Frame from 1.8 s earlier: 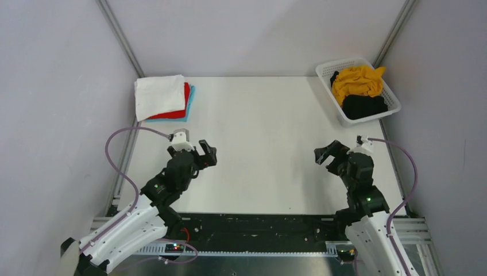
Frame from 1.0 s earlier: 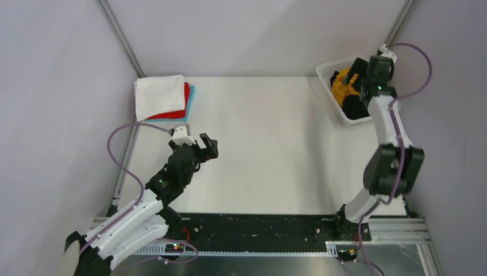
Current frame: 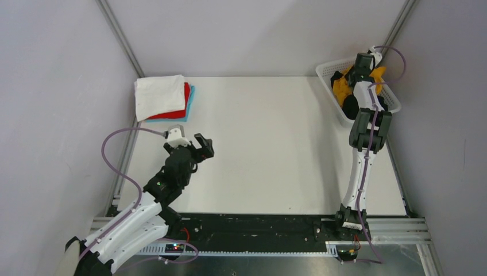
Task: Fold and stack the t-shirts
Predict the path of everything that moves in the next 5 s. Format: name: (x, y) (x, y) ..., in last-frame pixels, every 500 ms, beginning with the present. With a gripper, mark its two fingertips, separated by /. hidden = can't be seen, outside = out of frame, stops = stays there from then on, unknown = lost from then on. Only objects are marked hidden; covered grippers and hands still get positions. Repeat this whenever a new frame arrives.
orange t-shirt: (358, 83) (343, 54) (294, 70) (272, 136) (272, 150) (272, 150) (269, 151) (275, 152) (276, 149) (274, 144) (269, 138)
robot's left gripper: (189, 145)/(209, 139) (187, 144)/(207, 138) (184, 151)/(203, 145) (182, 159)/(201, 151) (193, 166)/(212, 160) (201, 164)/(221, 159) (203, 164)/(223, 158) (236, 163)/(255, 164) (265, 187)/(276, 191) (247, 165)/(247, 165) (164, 118)/(164, 118)
robot's right gripper: (351, 75)/(352, 77) (370, 16)/(371, 17) (295, 22)/(296, 22) (277, 119)/(292, 125) (284, 132)/(307, 132) (271, 159)/(286, 147) (283, 140)/(283, 140) (309, 140)/(309, 140) (308, 143)/(308, 143) (317, 134)/(317, 134) (346, 108)/(346, 108)

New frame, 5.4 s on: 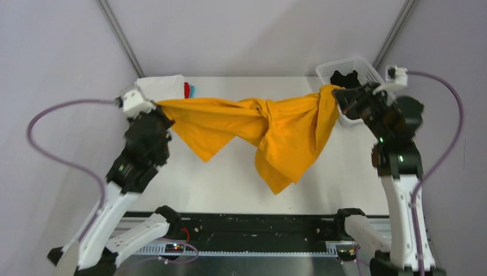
orange t-shirt: (263, 132) (260, 113) (267, 143) (275, 159) (275, 159) (275, 159) (276, 155) (276, 150) (276, 145) (275, 129) (282, 138)
robot's left gripper: (158, 103)/(158, 103) (157, 100)/(157, 100) (160, 111)/(162, 110) (179, 135)/(200, 127) (202, 161)/(223, 158) (222, 182)/(238, 184) (240, 175)/(240, 175) (222, 171)/(222, 171) (204, 144)/(204, 144) (165, 134)/(165, 134) (110, 137)/(110, 137)
robot's right gripper: (336, 89)/(336, 89) (337, 87)/(337, 87) (344, 100)/(344, 100) (316, 118)/(334, 128) (284, 168)/(305, 167) (281, 206)/(297, 202) (282, 205)/(296, 202) (293, 197)/(293, 197) (316, 135)/(316, 135) (366, 99)/(366, 99) (418, 66)/(418, 66)

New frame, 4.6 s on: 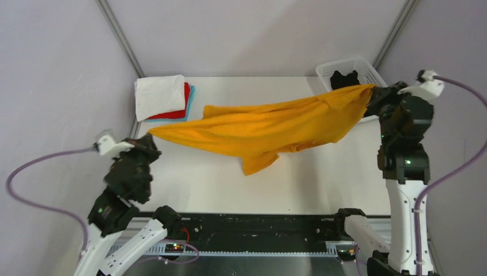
orange t-shirt: (274, 125) (284, 141) (278, 156) (269, 151) (268, 142) (268, 142) (268, 142) (263, 135) (257, 128) (255, 138) (255, 166)
robot's left gripper: (149, 132)/(149, 132) (110, 137)/(110, 137) (180, 138)/(180, 138) (183, 153)/(183, 153) (185, 151)/(185, 151) (185, 156)/(185, 156) (187, 159)/(187, 159) (186, 158)/(186, 158) (183, 149)/(183, 149) (145, 104)/(145, 104) (95, 118)/(95, 118)
robot's right gripper: (377, 88)/(377, 88) (420, 63)/(420, 63) (307, 80)/(307, 80) (290, 81)/(290, 81) (280, 73)/(298, 73) (274, 146)/(295, 144) (275, 200)/(293, 195) (285, 194)/(287, 193) (295, 163)/(295, 163) (346, 80)/(346, 80) (407, 84)/(407, 84)

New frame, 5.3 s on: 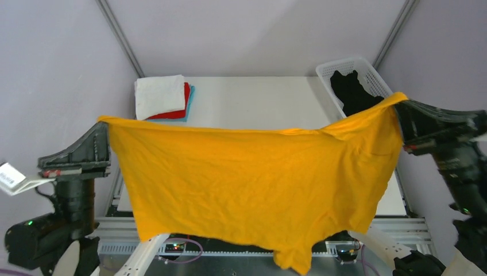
orange t-shirt: (255, 181) (254, 184) (254, 185) (255, 184) (255, 183) (255, 183) (256, 181) (256, 180) (257, 167) (266, 145) (266, 145)
robot's left gripper: (105, 115)/(105, 115) (175, 127)/(175, 127) (188, 128)/(188, 128) (182, 113)/(199, 103) (193, 137)/(212, 128) (194, 156)/(212, 149) (191, 154)/(210, 145) (195, 154)/(214, 146) (195, 145)/(213, 136) (203, 130)/(219, 120) (211, 133)/(230, 126)
robot's right gripper: (392, 91)/(392, 91) (315, 117)/(315, 117) (303, 120)/(303, 120) (292, 95)/(309, 100) (274, 123)/(291, 128) (266, 117)/(282, 124) (261, 102)/(277, 108) (289, 156)/(308, 163) (292, 133)/(309, 142) (297, 107)/(313, 115) (297, 118)/(316, 125)

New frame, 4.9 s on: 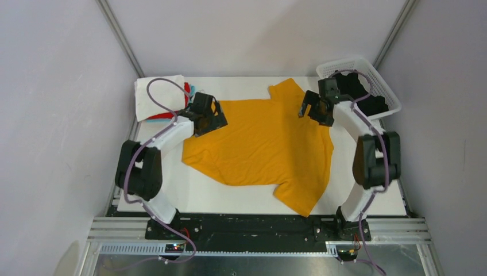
robot's left gripper: (206, 132)/(225, 124) (223, 155)/(242, 152) (204, 173)/(224, 168) (182, 194)/(203, 186) (181, 192)/(200, 179) (177, 205)/(192, 192) (184, 193)/(191, 187) (189, 185)/(189, 185) (182, 183)/(182, 183) (182, 185)/(182, 185) (182, 187)/(182, 187)
robot's right gripper: (300, 117)/(319, 123) (285, 143)/(303, 148) (286, 139)/(304, 146) (288, 138)/(305, 146) (292, 136)/(310, 144) (297, 135)/(317, 143) (300, 138)/(320, 145) (301, 146)/(322, 153) (292, 202)/(313, 202) (294, 209)/(309, 209) (300, 216)/(300, 216)

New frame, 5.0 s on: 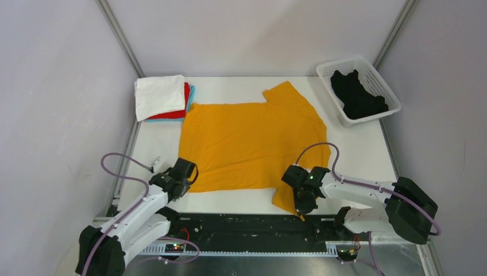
orange t-shirt: (259, 148) (259, 149) (260, 149) (262, 143) (263, 140) (262, 138) stops
robot's left gripper: (182, 187)/(182, 187) (182, 185)/(182, 185) (186, 175)/(186, 175) (181, 165)/(181, 165) (182, 159)/(182, 159) (179, 158)/(180, 157) (176, 148)/(192, 134) (187, 165)/(205, 153) stops
robot's right gripper: (300, 214)/(300, 214) (303, 226)/(303, 226) (299, 192)/(299, 192) (303, 166)/(303, 166) (307, 157)/(307, 157) (305, 139)/(305, 139) (295, 121)/(308, 121) (277, 148)/(296, 150) (265, 139)/(281, 144) (266, 112)/(283, 117) (310, 158)/(326, 162)

